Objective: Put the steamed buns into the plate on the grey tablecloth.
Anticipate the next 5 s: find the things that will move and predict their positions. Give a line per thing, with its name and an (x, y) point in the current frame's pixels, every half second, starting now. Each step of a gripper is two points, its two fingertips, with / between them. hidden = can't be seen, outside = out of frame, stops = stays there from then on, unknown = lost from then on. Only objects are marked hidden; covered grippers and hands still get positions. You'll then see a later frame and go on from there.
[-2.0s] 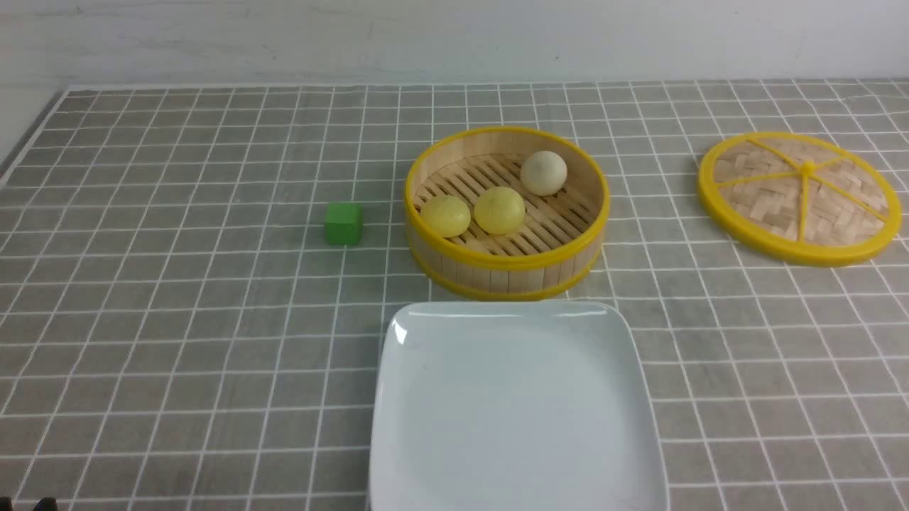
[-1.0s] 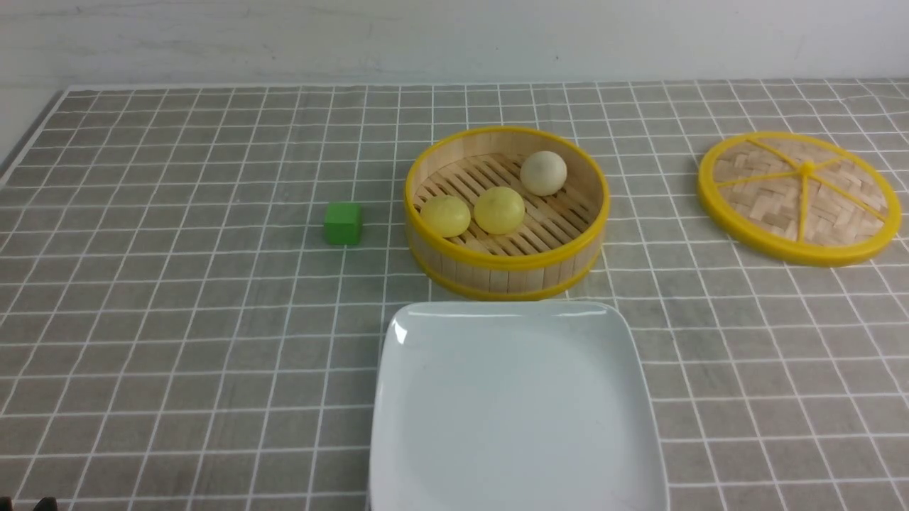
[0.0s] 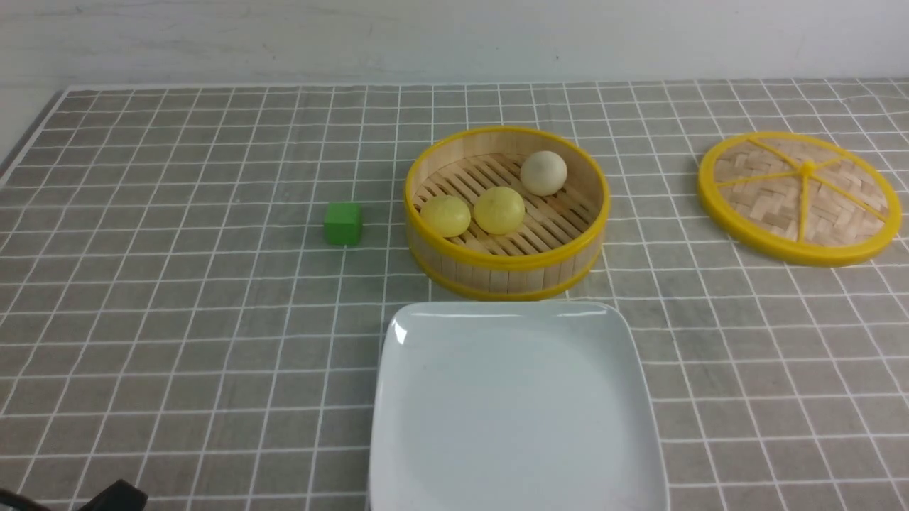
yellow steamed bun: (446, 216) (446, 216) (446, 216) (446, 216) (446, 216) (444, 215) (450, 162) (441, 177) (444, 298) (447, 420) (447, 443)
robot's left gripper: outside/(124, 501) (81, 437)/(83, 435) (231, 320)/(245, 316) (393, 189)/(439, 190) (423, 168)/(465, 178) (433, 204)/(473, 213) (453, 184)/(455, 184) (397, 236)/(400, 236) (390, 376)/(426, 379) (407, 294)/(473, 297) (467, 158)/(525, 161)
robot's right gripper: outside outside (901, 445)/(906, 445) (846, 425)/(866, 424) (847, 418)/(870, 416) stops

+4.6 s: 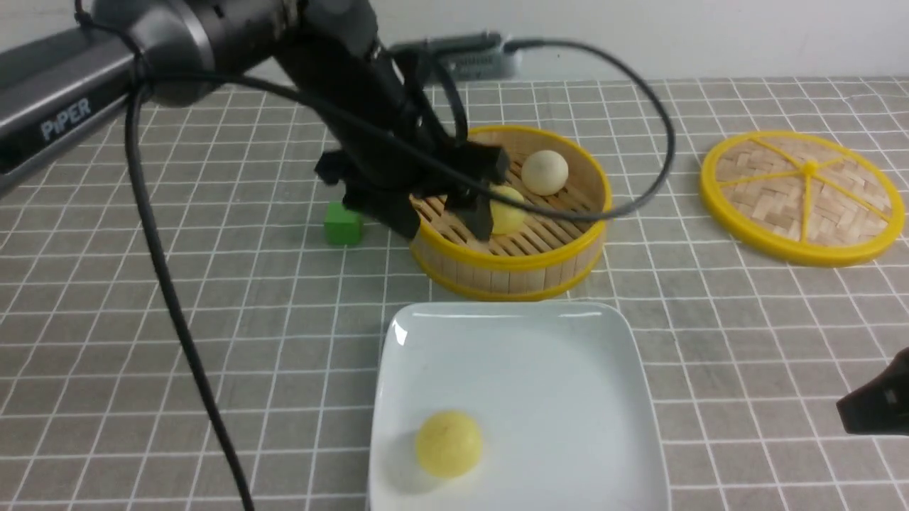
yellow steamed bun: (500, 210) (500, 210) (500, 210) (480, 143) (438, 264) (435, 297) (433, 331) stops
white steamed bun: (544, 172) (544, 172) (544, 172) (544, 172) (544, 172) (544, 172) (544, 172) (544, 172) (544, 172) (543, 173) (565, 133)
robot's left gripper: (420, 231)/(486, 234) (472, 165)/(528, 171) (485, 197)/(524, 202) (485, 126)/(488, 126) (443, 232)/(446, 232) (434, 339)/(460, 345) (354, 224)/(390, 238) (142, 258)/(144, 258) (140, 270)/(144, 270) stops
robot's right gripper: (845, 417)/(871, 414) (844, 416)/(870, 414) (843, 411)/(870, 409) (843, 412)/(870, 409) (845, 417)/(871, 414) (840, 425)/(866, 422) (806, 392)/(821, 388) (605, 178)/(612, 175) (528, 176)/(565, 159) (528, 179)/(560, 166) (546, 127)/(549, 126)

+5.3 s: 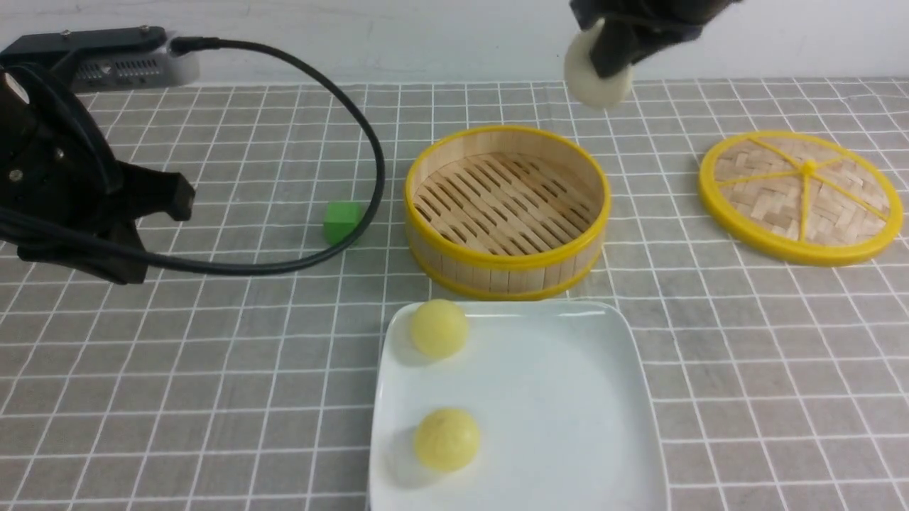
white steamed bun: (598, 68) (569, 256) (548, 392) (545, 414) stops
robot's left gripper: (131, 268)/(138, 268) (127, 260)/(136, 260) (123, 256)/(133, 256) (120, 255)/(131, 256) (122, 247)/(133, 247) (108, 245)/(120, 245) (44, 252)/(59, 253) outside outside outside outside
robot's right gripper: (600, 59)/(605, 58) (602, 350)/(607, 348) (526, 382)/(575, 361) (826, 285)/(826, 285) outside outside outside outside stops

